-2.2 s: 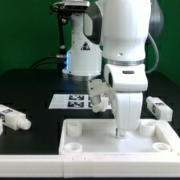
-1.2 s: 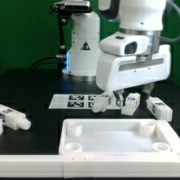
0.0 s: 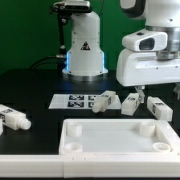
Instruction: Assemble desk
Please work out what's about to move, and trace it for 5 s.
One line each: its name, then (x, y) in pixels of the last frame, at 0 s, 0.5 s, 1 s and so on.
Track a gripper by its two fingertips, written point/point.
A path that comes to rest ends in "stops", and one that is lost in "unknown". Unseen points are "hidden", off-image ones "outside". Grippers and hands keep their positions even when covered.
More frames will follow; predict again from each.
white square desk leg: (160, 109) (160, 109) (160, 109) (160, 109) (160, 109) (160, 109) (160, 109) (159, 105) (159, 101) (160, 95) (166, 81)
gripper: (148, 102)/(173, 99) (151, 99)/(177, 97) (155, 102)/outside (156, 104)/outside (156, 105)/outside (154, 108)/outside (156, 113)/outside (151, 109)/(176, 112) (158, 110)/(169, 111) (159, 90)/(171, 90) (165, 87)/(178, 86)

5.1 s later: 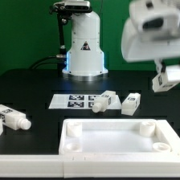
white square desk leg: (167, 78) (171, 77) (174, 85) (171, 95) (167, 104) (165, 112) (165, 117) (165, 121) (163, 121) (164, 121) (165, 121)
gripper: (164, 75)/(178, 74) (171, 66)/outside (169, 61)/outside (161, 70)/(177, 69) (156, 81)/(170, 80) (157, 86)/(172, 85) (157, 94)/(172, 92) (157, 96)/(173, 95) (153, 99)/outside (147, 103)/outside (156, 100)/(174, 99)

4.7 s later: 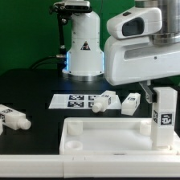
gripper: (153, 102)/outside (158, 100)/(176, 100) (166, 100)/(178, 103) (153, 99)/outside (148, 101)/outside (153, 103)/outside (160, 102)/(178, 103) (163, 100)/(176, 103) (147, 102)/outside (151, 104)/outside (159, 104)/(178, 102)

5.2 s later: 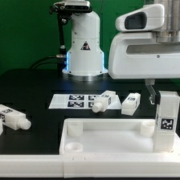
gripper: (161, 103)/(178, 103) (159, 102)/(175, 105) (167, 101)/(174, 105) (160, 100)/outside (151, 102)/outside (153, 103)/outside (160, 102)/(176, 104) (162, 101)/(172, 105) (164, 101)/(170, 106) (151, 100)/outside (149, 104)/outside

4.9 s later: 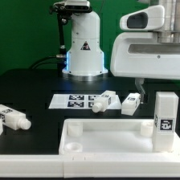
white square desk leg: (165, 125) (164, 125) (155, 125) stops
white desk top with corner sockets: (116, 139) (114, 137) (109, 134) (111, 136) stops
gripper: (150, 103)/outside (159, 104)/(176, 106) (150, 104)/(167, 107) (148, 90)/(166, 92) (139, 82)/(178, 84) (131, 79)/(168, 81) (126, 80)/(161, 82) (115, 86)/(145, 88) (114, 90)/(140, 95) (112, 88)/(139, 95) (118, 89)/(144, 94)

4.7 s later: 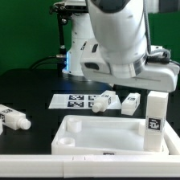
white square desk leg: (131, 104) (131, 104) (131, 104) (131, 104) (131, 104) (131, 104) (129, 96) (123, 81) (115, 74) (112, 75) (107, 76)
gripper: (119, 89)/(145, 93) (117, 93)/(143, 96) (117, 101)/(141, 104) (114, 99)/(138, 102) (118, 100)/(141, 105) (117, 103)/(139, 108) (122, 103)/(132, 105) (111, 72)/(123, 72) (107, 68)/(120, 67) (102, 60)/(116, 57) (93, 53)/(109, 51)

